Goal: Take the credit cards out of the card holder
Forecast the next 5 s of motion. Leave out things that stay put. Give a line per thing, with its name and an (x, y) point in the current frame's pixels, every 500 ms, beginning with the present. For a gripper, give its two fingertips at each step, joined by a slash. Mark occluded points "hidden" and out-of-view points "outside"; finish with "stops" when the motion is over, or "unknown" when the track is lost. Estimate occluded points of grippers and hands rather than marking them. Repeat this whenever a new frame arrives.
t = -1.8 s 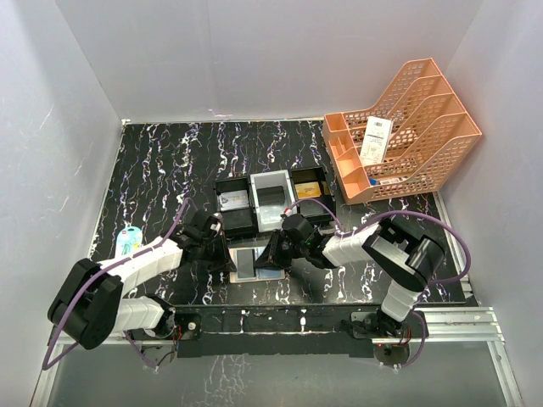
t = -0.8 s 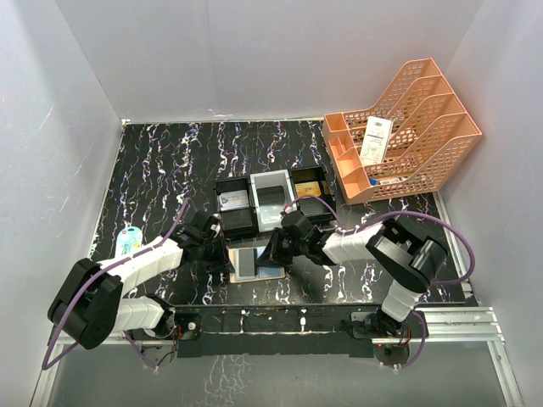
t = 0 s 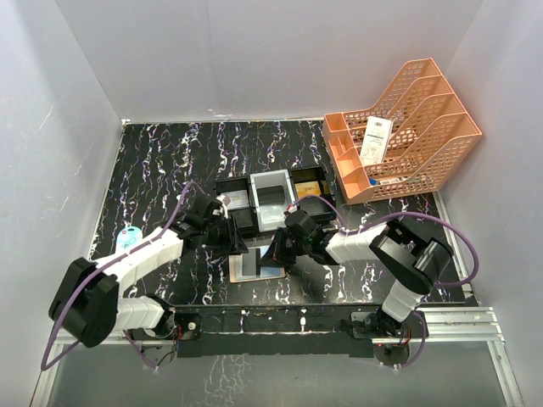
black credit card: (251, 263) (253, 262) (255, 261) (255, 261) (255, 261) (255, 261) (255, 261) (257, 260) (258, 259) (263, 250) (275, 226)
robot's left gripper: (242, 251)/(247, 250) (243, 261)/(245, 260) (243, 261)/(245, 260) (249, 252)/(254, 251) (248, 265)/(248, 265) (248, 265)/(248, 265) (248, 265)/(248, 265) (248, 265)/(248, 265) (248, 265)/(248, 265) (247, 265)/(247, 265) (231, 256)/(241, 254)
robot's right gripper: (260, 263)/(260, 263) (260, 263)/(260, 263) (264, 262)/(264, 262) (264, 262)/(264, 262) (264, 261)/(264, 261) (258, 260)/(260, 261) (255, 262)/(257, 263) (257, 260)/(257, 260) (257, 260)/(258, 261) (259, 257)/(259, 257) (277, 226)/(277, 226)

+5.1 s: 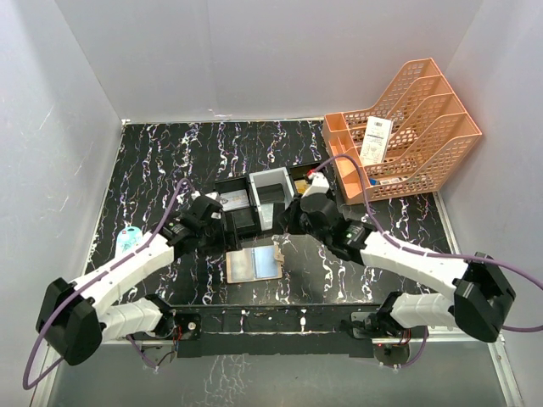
black credit card: (278, 218) (278, 202) (266, 202) (265, 198) (264, 196) hidden hidden hidden hidden hidden (267, 195)
robot's left gripper: (222, 251)/(241, 247) (185, 238)/(213, 230) (173, 228)/(201, 220) stops
robot's right gripper: (278, 218)/(278, 218) (275, 202)/(275, 202) (263, 208)/(263, 208) (262, 209)/(262, 209) (267, 189)/(267, 189) (265, 189)/(265, 189) (266, 185)/(266, 185) (266, 188)/(266, 187) (265, 190)/(265, 188) (264, 195)/(265, 189) (265, 183)/(273, 172)

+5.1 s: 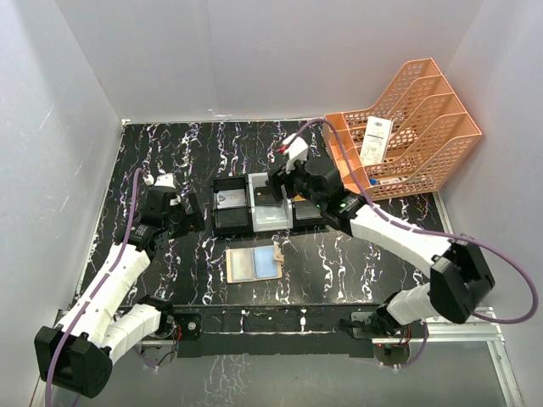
robot's right gripper: (267, 180)/(283, 168) (262, 218)/(278, 220) (234, 249)/(256, 249) (238, 257)/(256, 256) (240, 261)/(258, 258) (233, 259)/(254, 256) (239, 260)/(250, 258) (240, 259)/(251, 258) (229, 257)/(247, 254) (234, 259)/(246, 257) (240, 258)/(246, 258)

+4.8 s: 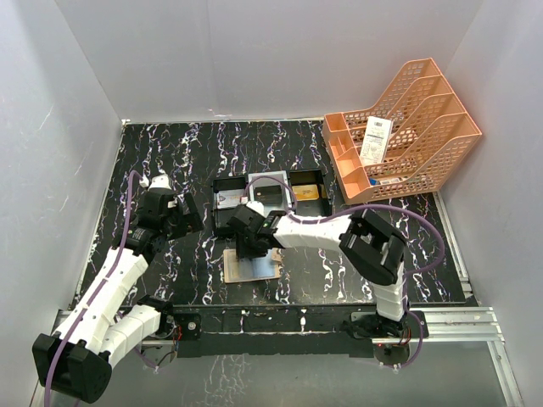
robot's left gripper: (172, 228)/(200, 220) (217, 255)/(234, 247) (236, 261)/(245, 258) (236, 267)/(241, 265) (241, 267)/(246, 265) (243, 266)/(251, 263) (261, 260)/(271, 259) (243, 245)/(262, 243) (196, 261)/(222, 250) (185, 264)/(210, 249) (182, 258)/(206, 242)
robot's right gripper: (239, 258)/(246, 258) (240, 257)/(246, 257) (239, 257)/(246, 258) (239, 257)/(245, 258) (237, 257)/(245, 259) (239, 245)/(251, 248) (264, 233)/(278, 239) (259, 229)/(282, 240) (232, 244)/(254, 246) (231, 259)/(250, 258) (227, 262)/(246, 259)

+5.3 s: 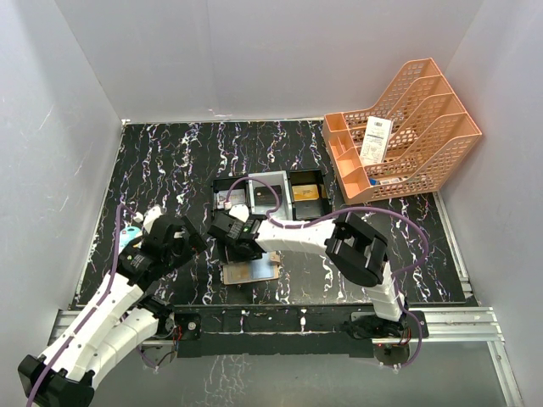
gold credit card: (238, 266) (238, 266) (238, 266) (238, 265) (238, 265) (238, 265) (238, 265) (239, 264) (242, 261) (246, 259) (261, 261)
robot's left gripper: (181, 258)/(206, 242) (181, 258)/(206, 242) (202, 253)/(221, 242) (224, 259)/(231, 255) (227, 258)/(233, 255) (222, 263)/(229, 259) (227, 271)/(233, 267) (232, 271)/(238, 268) (239, 275)/(244, 272) (246, 267)/(250, 265) (264, 269)/(270, 268)
robot's right gripper: (228, 262)/(246, 259) (230, 262)/(244, 259) (231, 260)/(244, 260) (230, 260)/(244, 260) (231, 260)/(244, 260) (231, 260)/(244, 260) (231, 260)/(244, 260) (230, 260)/(243, 260) (228, 259)/(244, 259) (233, 236)/(260, 240) (275, 234)/(294, 246)

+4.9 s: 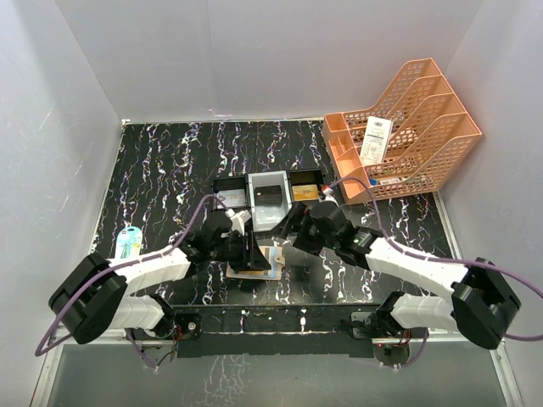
robot's left gripper: (264, 267)/(270, 266) (250, 257)/(258, 255) (243, 257)/(254, 252) (250, 261)/(259, 258) (255, 259)/(257, 258) (255, 261)/(255, 261) stops
robot's right gripper: (271, 232)/(292, 243) (269, 239)/(279, 245) (261, 252)/(267, 255) (265, 259)/(269, 261) (265, 259)/(270, 261) (266, 259)/(270, 261) (267, 259)/(271, 261) (267, 259)/(271, 261) (267, 259)/(271, 261) (267, 259)/(271, 261) (260, 252)/(265, 254)

